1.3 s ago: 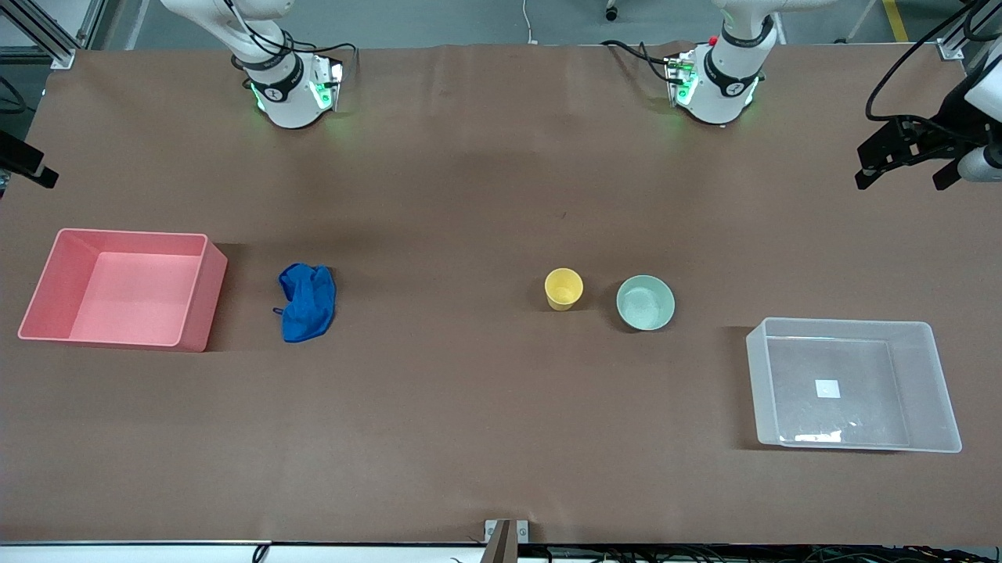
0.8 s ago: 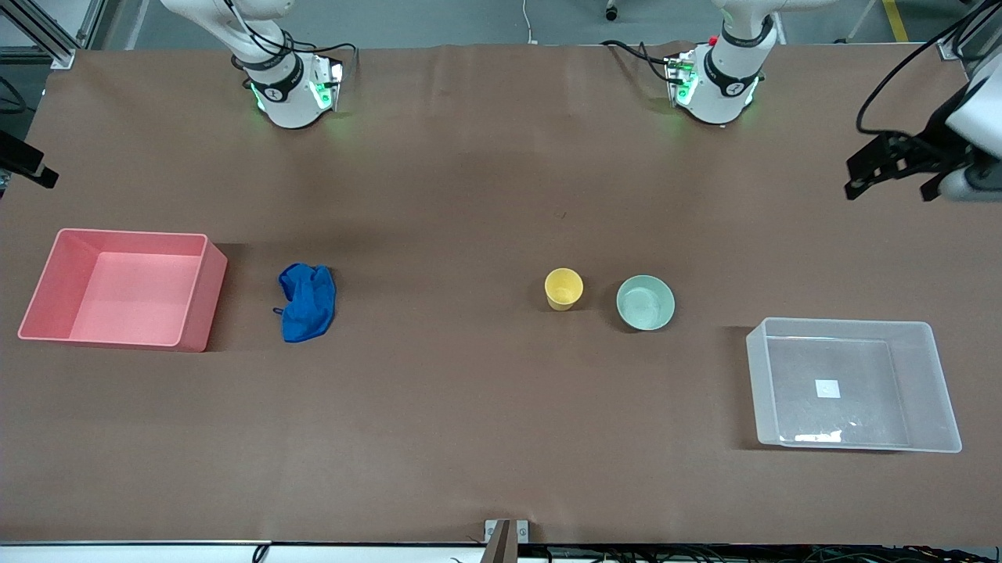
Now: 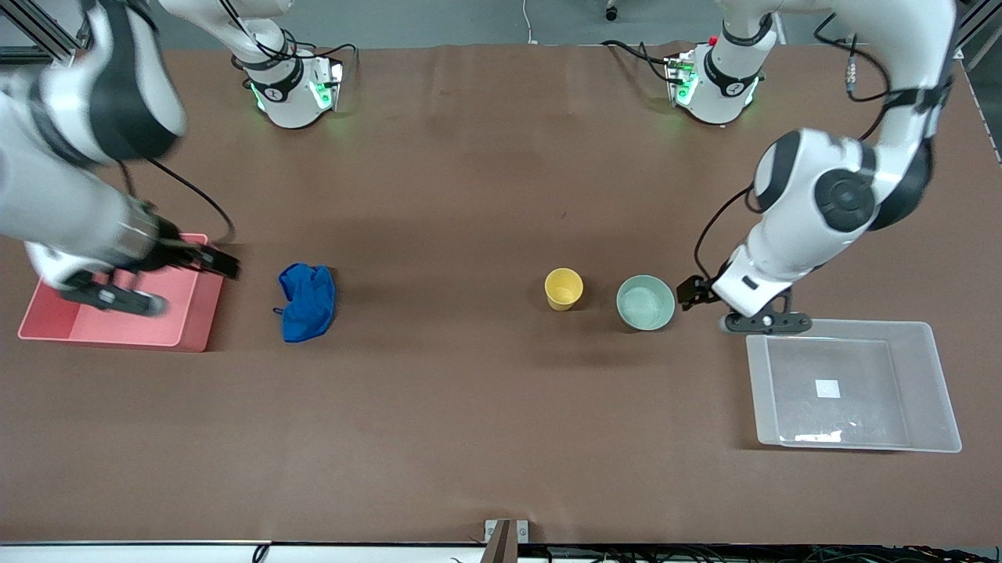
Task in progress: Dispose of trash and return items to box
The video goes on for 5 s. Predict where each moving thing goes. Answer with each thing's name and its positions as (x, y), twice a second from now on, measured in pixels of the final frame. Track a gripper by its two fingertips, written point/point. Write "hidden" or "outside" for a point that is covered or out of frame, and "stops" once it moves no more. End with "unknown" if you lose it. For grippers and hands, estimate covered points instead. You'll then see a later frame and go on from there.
crumpled blue cloth: (307, 302) (307, 302) (307, 302) (290, 291) (218, 283) (144, 274) (156, 285) (166, 289) stops
mint green bowl: (645, 302) (645, 302) (648, 305) (662, 325) (735, 339) (810, 353) (813, 361) (803, 363) stops
robot's left gripper: (685, 307)/(733, 308) (660, 316)/(698, 316) (666, 314)/(675, 314) (687, 327)/(688, 327) (808, 347)/(810, 347) (864, 357)/(866, 357) (840, 369)/(842, 370) (829, 385)/(849, 389) (791, 378)/(841, 386) (638, 337)/(690, 334) (552, 306)/(595, 300)
robot's right gripper: (187, 264)/(238, 275) (276, 288)/(318, 294) (293, 290)/(317, 294) (282, 279)/(285, 280) (162, 242)/(165, 242) (101, 253)/(104, 253) (128, 266)/(133, 266) (91, 269)/(131, 268) outside/(57, 237) outside/(55, 182) (14, 180)/(77, 185)

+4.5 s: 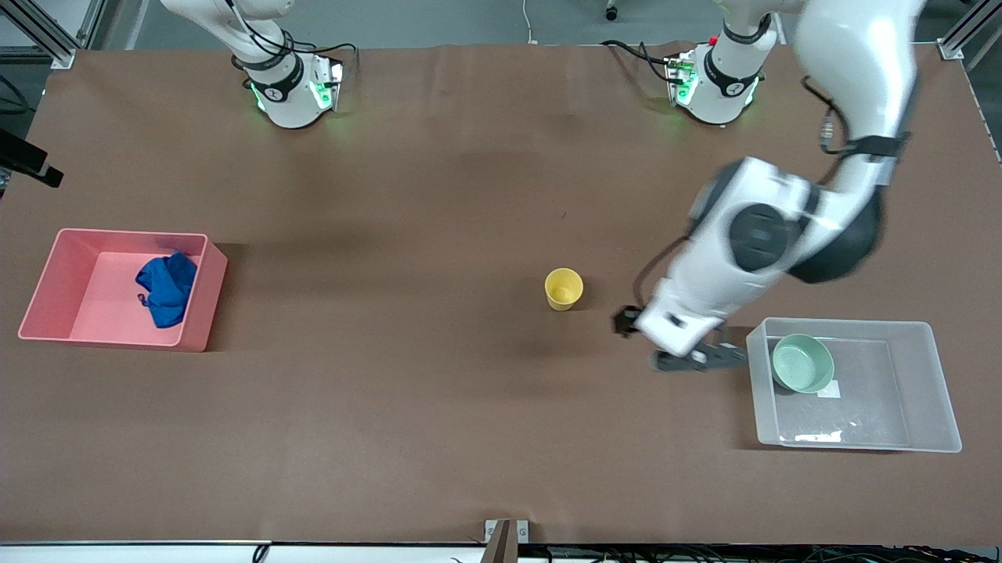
yellow cup: (564, 288) (564, 288) (564, 288) (571, 293) (638, 322) (798, 355) (812, 355) stops
robot's left gripper: (626, 332)/(677, 329) (553, 305)/(595, 299) (566, 292)/(596, 288) (571, 292)/(582, 290) (651, 322)/(652, 321) (824, 359)/(825, 359) (845, 361)/(846, 361) (827, 361)/(837, 361) (848, 373)/(899, 378) (904, 286)/(976, 289) (885, 200)/(961, 204)

